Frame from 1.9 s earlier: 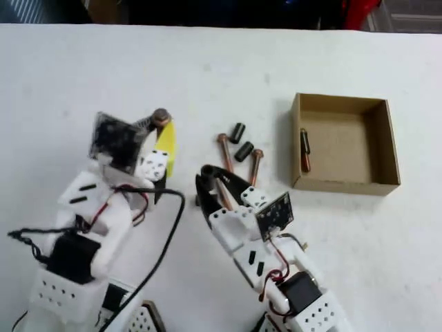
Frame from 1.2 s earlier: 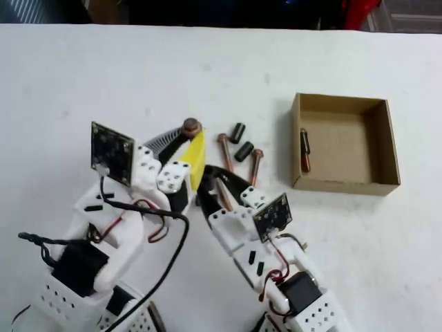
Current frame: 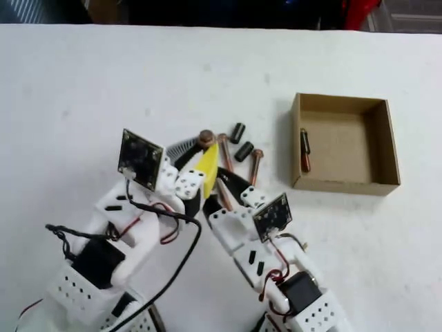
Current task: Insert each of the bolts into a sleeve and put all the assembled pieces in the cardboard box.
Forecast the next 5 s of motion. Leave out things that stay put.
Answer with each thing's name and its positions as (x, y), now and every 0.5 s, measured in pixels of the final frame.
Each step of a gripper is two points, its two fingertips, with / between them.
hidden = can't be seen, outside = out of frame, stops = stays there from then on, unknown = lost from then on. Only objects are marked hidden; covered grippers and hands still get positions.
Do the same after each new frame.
copper bolt: (207, 146) (208, 155) (209, 159) (209, 162) (208, 166) (208, 172) (209, 177) (212, 176) (229, 170) (245, 176) (266, 177)
black sleeve: hidden hidden hidden hidden hidden hidden (209, 179) (212, 178) (229, 172) (245, 178) (266, 177)
left gripper: (201, 138)/(217, 143) (203, 148)/(218, 154) (204, 152)/(219, 157) (203, 155)/(218, 159) (202, 159)/(218, 164) (198, 157)/(228, 170) (190, 148)/(235, 170) (167, 128)/(210, 145) (112, 138)/(128, 139) (114, 172)/(122, 171) (114, 192)/(123, 192)
right gripper: (198, 176)/(211, 167) (199, 176)/(211, 167) (199, 177)/(212, 168) (200, 178)/(212, 169) (200, 178)/(212, 169) (200, 178)/(212, 169) (200, 178)/(213, 169) (202, 177)/(216, 168) (219, 170)/(235, 163) (236, 176)/(252, 169) (255, 172)/(272, 164)

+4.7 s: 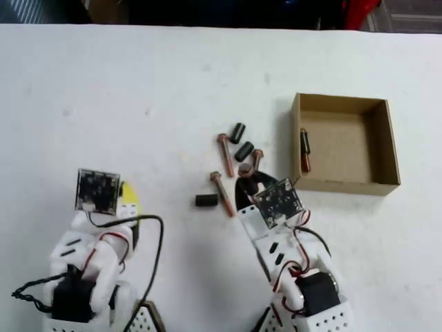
copper bolt: (248, 181) (278, 174) (307, 156) (336, 138) (327, 147) (318, 152) (315, 152) hidden hidden (315, 152) (315, 152)
black sleeve: (248, 182) (278, 174) (307, 154) (336, 134) (327, 140) (318, 146) (314, 145) hidden hidden (314, 145) (314, 145)
left gripper: (117, 183)/(126, 182) (112, 198)/(121, 199) (113, 204)/(122, 205) (114, 211)/(123, 211) (114, 211)/(123, 211) (114, 211)/(123, 211) (114, 211)/(123, 211) (114, 211)/(123, 211) (111, 213)/(120, 213) (105, 215)/(114, 215) (103, 216)/(112, 216)
right gripper: (238, 180)/(254, 172) (267, 166)/(284, 159) (298, 149)/(314, 147) (330, 133)/(343, 134) (321, 140)/(334, 141) (311, 146)/(325, 145) (307, 146)/(326, 144) (300, 129)/(319, 124) (268, 134)/(285, 125) (224, 163)/(238, 150) (218, 181)/(227, 165)

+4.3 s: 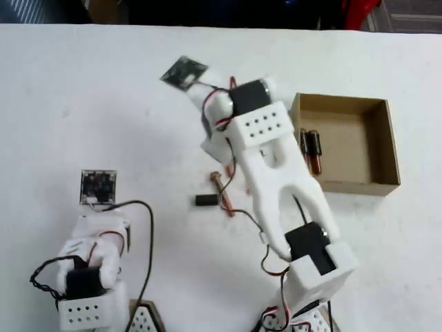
right gripper: (226, 156)/(242, 144) (220, 174)/(231, 159) (215, 192)/(221, 174) (209, 210)/(211, 189) (206, 209)/(207, 189) (206, 208)/(206, 191) (206, 207)/(206, 194) (214, 203)/(215, 191) (235, 197)/(240, 186) (257, 196)/(265, 187) (279, 194)/(290, 188)

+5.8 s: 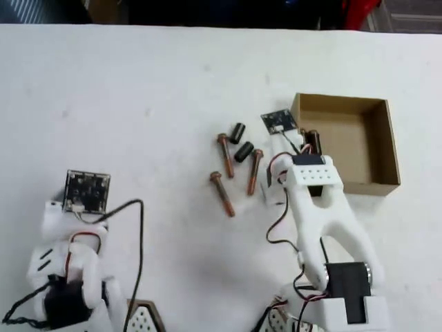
left gripper: (84, 212)/(94, 214) (87, 198)/(97, 200) (141, 195)/(150, 199) (177, 185)/(187, 190) (199, 180)/(212, 183) (205, 185)/(225, 184) (209, 185)/(234, 181) (209, 186)/(236, 180) stops

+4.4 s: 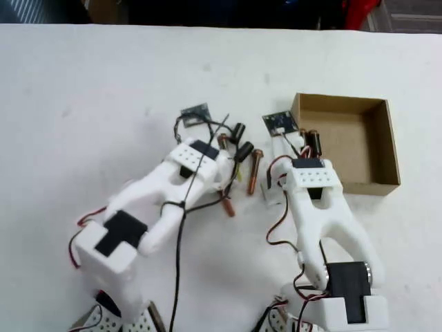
copper bolt: (222, 194) (222, 194) (222, 194) (219, 196) (217, 197) (206, 203) (181, 201) (154, 198) (140, 206) (138, 204) (134, 199)
left gripper: (209, 187)/(240, 178) (210, 186)/(238, 178) (211, 186)/(237, 178) (211, 187)/(225, 183) (210, 187)/(220, 184) (204, 188)/(215, 189) (180, 189)/(191, 191) (152, 189)/(162, 191) (139, 197)/(149, 200) (136, 197)/(147, 202) (131, 194)/(141, 200)
right gripper: (284, 199)/(296, 195) (284, 199)/(296, 195) (284, 199)/(296, 195) (284, 199)/(296, 195) (284, 199)/(296, 195) (284, 199)/(296, 195) (284, 199)/(296, 195) (284, 199)/(296, 195) (284, 199)/(296, 195) (280, 199)/(292, 195) (255, 181)/(267, 175)

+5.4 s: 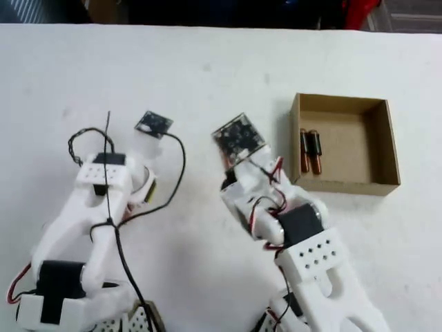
black sleeve: hidden hidden hidden (224, 190) (217, 179) (213, 166) (215, 163) (216, 168) stops
copper bolt: (131, 201) (131, 201) (131, 201) (131, 201) (131, 201) (135, 202) (138, 196) (148, 174) (156, 128) (183, 112) (192, 120)
left gripper: (128, 197)/(138, 203) (128, 197)/(138, 203) (128, 197)/(138, 203) (128, 197)/(138, 203) (128, 197)/(138, 203) (131, 198)/(142, 203) (136, 190)/(147, 194) (144, 163)/(156, 166) (150, 118)/(164, 120) (176, 105)/(193, 107) (184, 113)/(203, 114)
right gripper: (229, 172)/(241, 163) (215, 183)/(227, 174) (216, 187)/(229, 178) (215, 191)/(228, 180) (208, 179)/(222, 169) (203, 165)/(219, 155) (204, 163)/(221, 152) (205, 167)/(223, 158) stops

